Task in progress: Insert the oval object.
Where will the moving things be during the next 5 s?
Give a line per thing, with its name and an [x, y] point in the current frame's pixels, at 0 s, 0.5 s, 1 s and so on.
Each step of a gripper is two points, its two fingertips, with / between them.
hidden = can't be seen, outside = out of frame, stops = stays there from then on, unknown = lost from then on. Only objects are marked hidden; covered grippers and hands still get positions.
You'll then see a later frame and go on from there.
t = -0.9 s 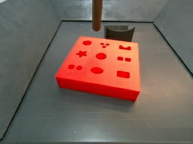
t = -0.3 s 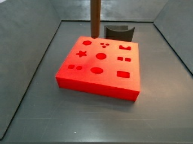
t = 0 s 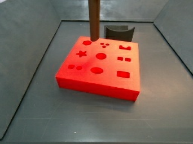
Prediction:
brown oval peg: [94, 19] [92, 14] [91, 14] [97, 16] [106, 19] [107, 20] [104, 24] [103, 30] [101, 37] [99, 43] [100, 45]
gripper: outside outside outside outside outside outside [104, 10]/[106, 5] [101, 20]/[106, 15] [97, 25]/[103, 19] [95, 34]/[101, 28] [93, 36]/[99, 29]

